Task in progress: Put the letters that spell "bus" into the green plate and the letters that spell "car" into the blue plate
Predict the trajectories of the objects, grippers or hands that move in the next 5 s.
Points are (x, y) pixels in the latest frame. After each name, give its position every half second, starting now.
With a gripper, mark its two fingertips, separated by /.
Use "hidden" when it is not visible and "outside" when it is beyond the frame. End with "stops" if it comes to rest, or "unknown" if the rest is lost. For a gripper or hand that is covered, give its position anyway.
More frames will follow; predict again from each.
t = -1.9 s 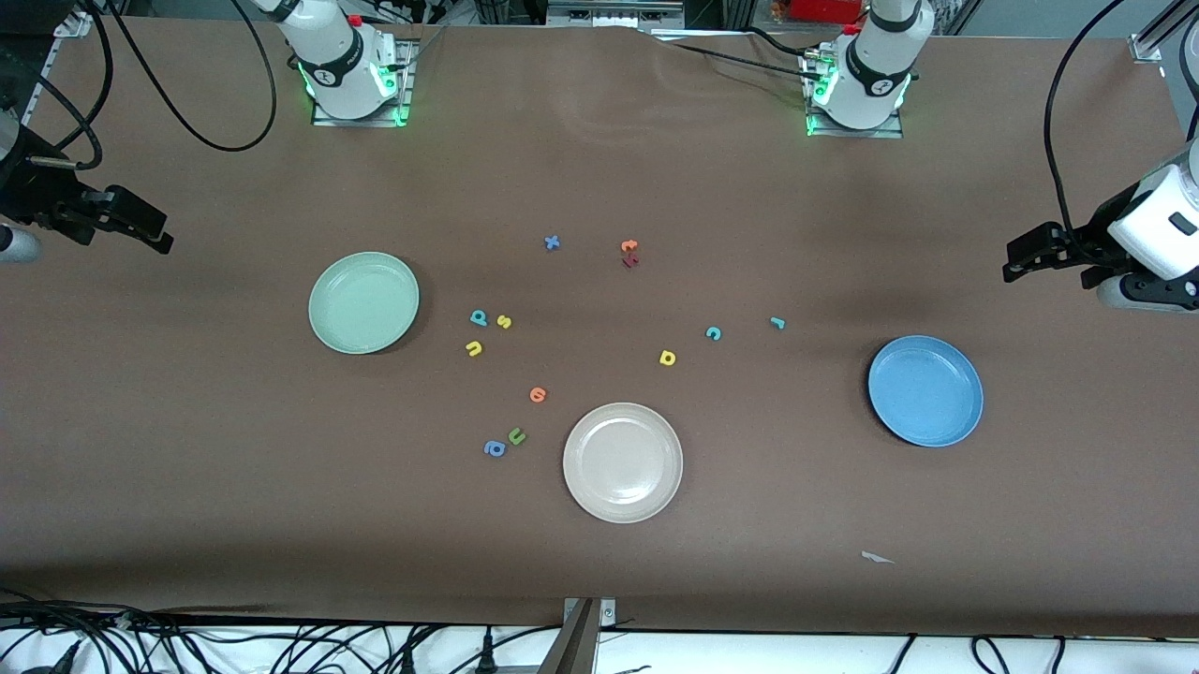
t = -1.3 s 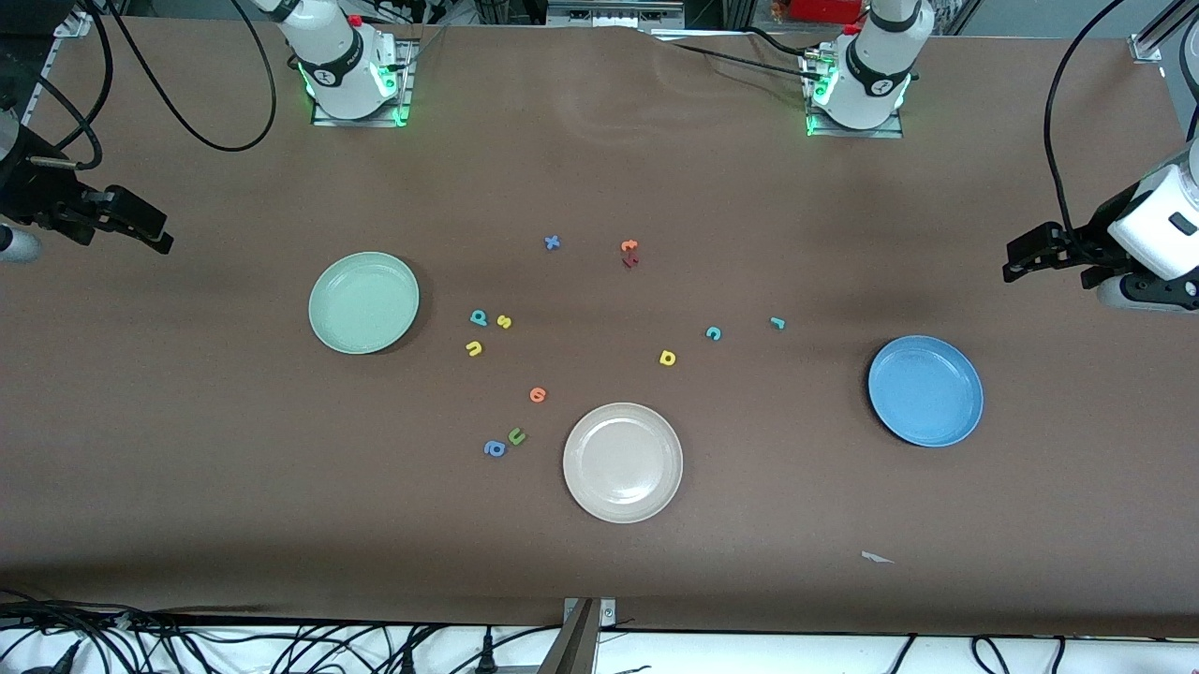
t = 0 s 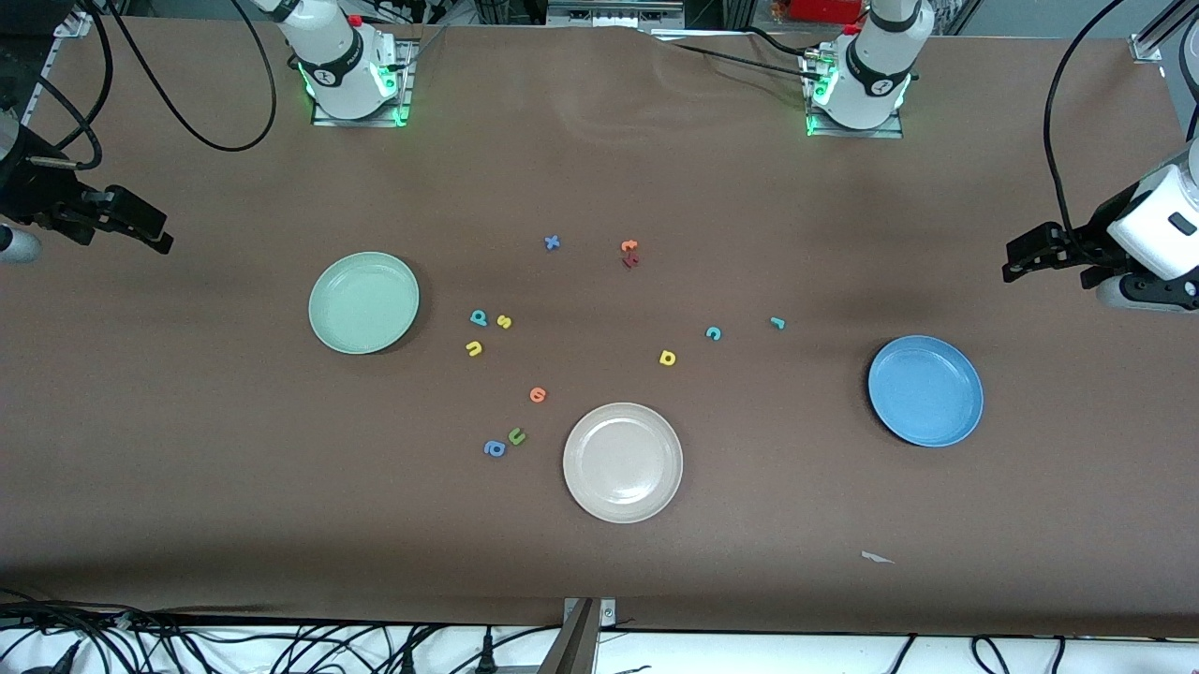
robot's left gripper: (1007, 275)/(1079, 281) (1007, 275)/(1078, 281) (1005, 275)/(1077, 281) (1004, 275)/(1076, 281) (1004, 275)/(1076, 282) (1004, 275)/(1075, 282) (1003, 275)/(1075, 282) (998, 276)/(1069, 281) (873, 310)/(936, 306) (778, 324)/(832, 318) (758, 313)/(807, 308)
robot's right gripper: (95, 239)/(166, 247) (95, 239)/(166, 247) (95, 239)/(167, 247) (95, 239)/(167, 247) (95, 239)/(167, 247) (95, 239)/(167, 247) (96, 237)/(168, 246) (120, 243)/(189, 250) (257, 297)/(322, 297) (363, 329)/(418, 344) (438, 339)/(480, 361)

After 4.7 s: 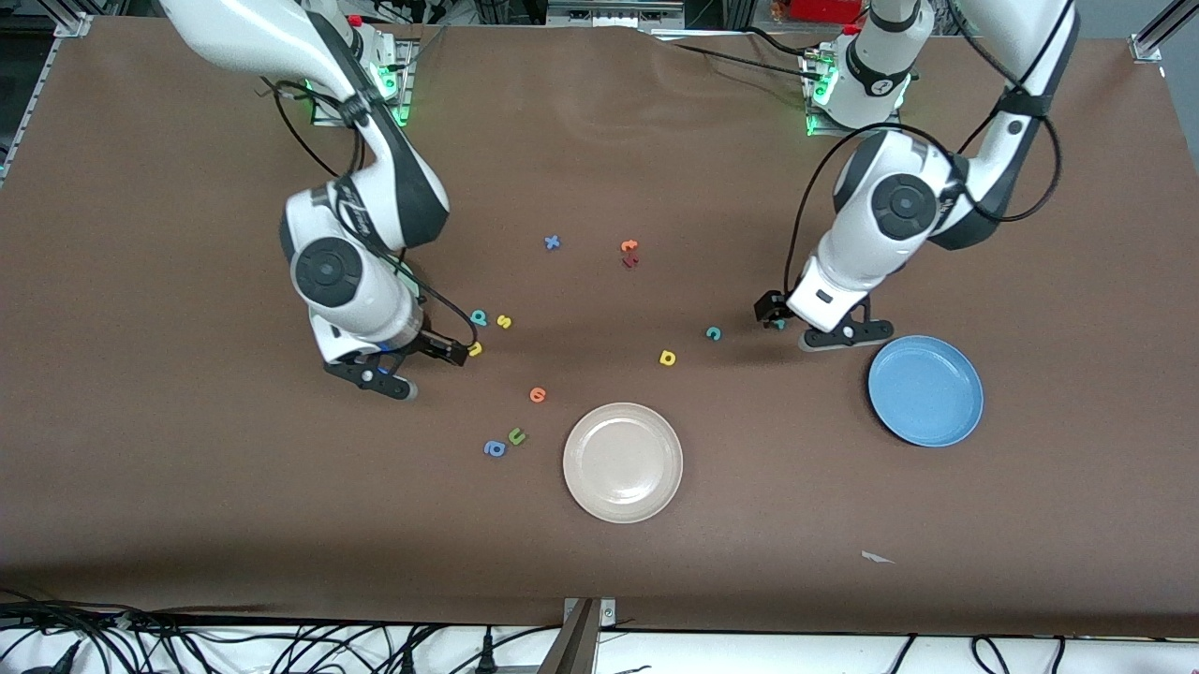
yellow letter u: (474, 348) hidden hidden hidden hidden hidden hidden hidden (377, 301) stops
robot's left gripper: (766, 322)/(817, 316) (757, 316)/(806, 311) (749, 319)/(790, 315) (755, 322)/(788, 318) (762, 324)/(786, 321) (764, 324)/(781, 322) (767, 324)/(778, 323) (768, 324)/(778, 323) (783, 338)/(792, 337) (869, 375)/(879, 375) (911, 390)/(933, 392)
robot's right gripper: (403, 340)/(452, 359) (458, 341)/(492, 362) (462, 340)/(488, 358) (467, 346)/(480, 355) (453, 352)/(465, 360) (371, 339)/(385, 346) (361, 298)/(376, 306) (364, 302)/(408, 326) (467, 289)/(500, 324) (471, 302)/(492, 334) (478, 312)/(488, 329)

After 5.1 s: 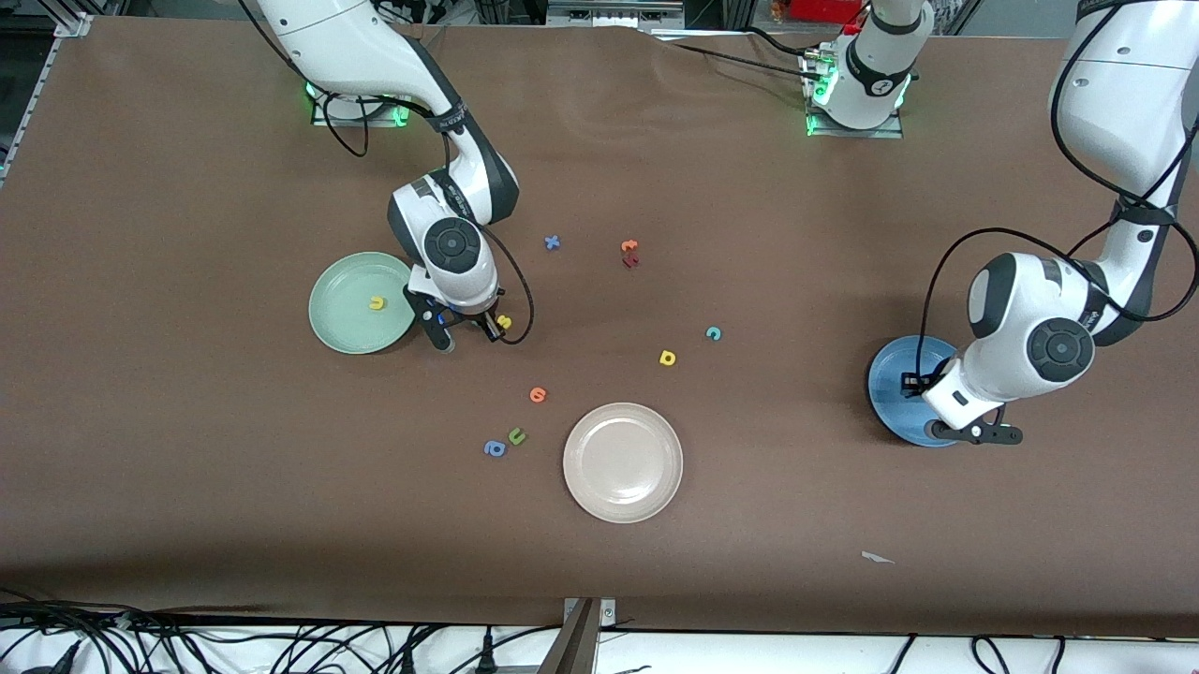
teal letter c: (714, 333) (714, 333) hidden hidden hidden hidden hidden hidden hidden hidden (937, 416)
robot's left gripper: (904, 392)/(932, 394) (780, 376)/(831, 375) (697, 343)/(744, 337) (691, 333)/(729, 328) (698, 333)/(721, 330) (702, 334)/(720, 332) (704, 334)/(719, 332) (724, 347)/(738, 344) (824, 374)/(840, 373) (919, 388)/(943, 392) (784, 372)/(835, 375)
robot's right gripper: (479, 313)/(488, 328) (461, 315)/(471, 331) (372, 312)/(386, 326) (322, 289)/(337, 301) (323, 283)/(352, 306) (395, 284)/(435, 311) (464, 301)/(508, 320) (494, 317)/(516, 326) (501, 319)/(513, 324) (436, 315)/(450, 321) (348, 286)/(363, 290)

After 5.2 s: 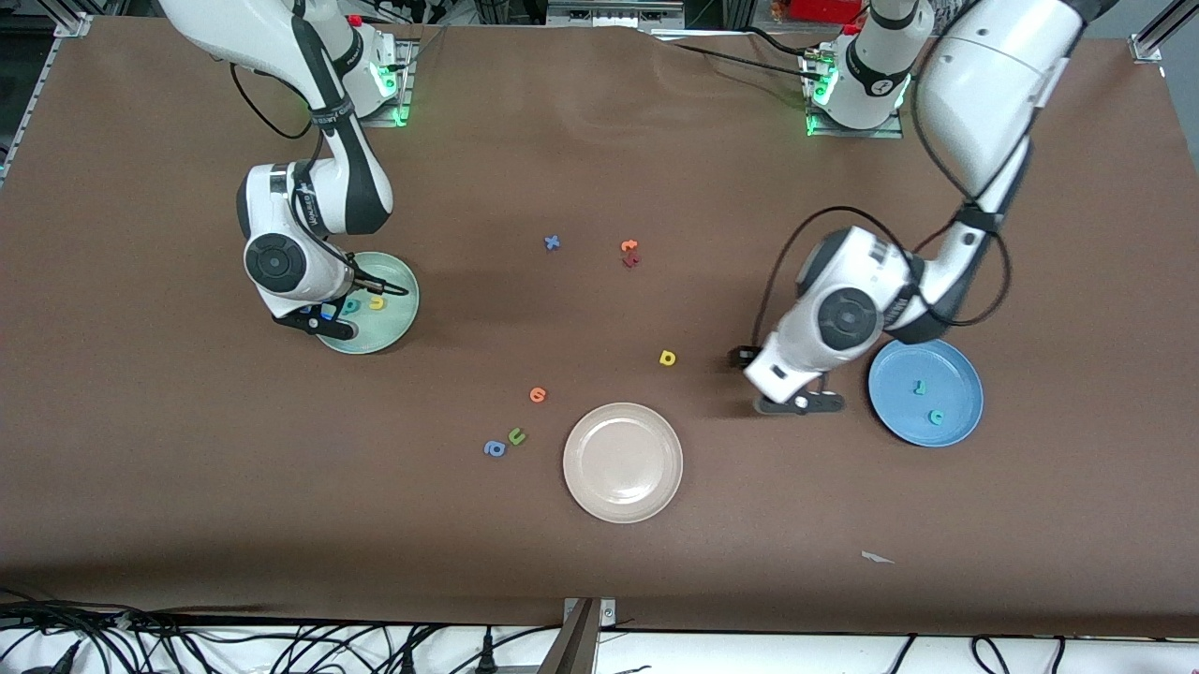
yellow letter a: (667, 358) (667, 358) hidden hidden hidden hidden hidden hidden hidden hidden (911, 395)
robot's left gripper: (742, 364)/(793, 363) (657, 349)/(705, 341) (653, 366)/(691, 358) (654, 364)/(684, 358) (656, 361)/(679, 357) (658, 361)/(674, 357) (670, 368)/(686, 364) (792, 409)/(809, 407) (897, 418)/(915, 420) (913, 401)/(953, 407) (944, 404)/(1002, 408)
robot's right gripper: (350, 279)/(364, 283) (335, 276)/(363, 284) (312, 285)/(367, 298) (212, 304)/(280, 309) (108, 289)/(181, 298) (110, 253)/(185, 254) (100, 234)/(173, 236) stops

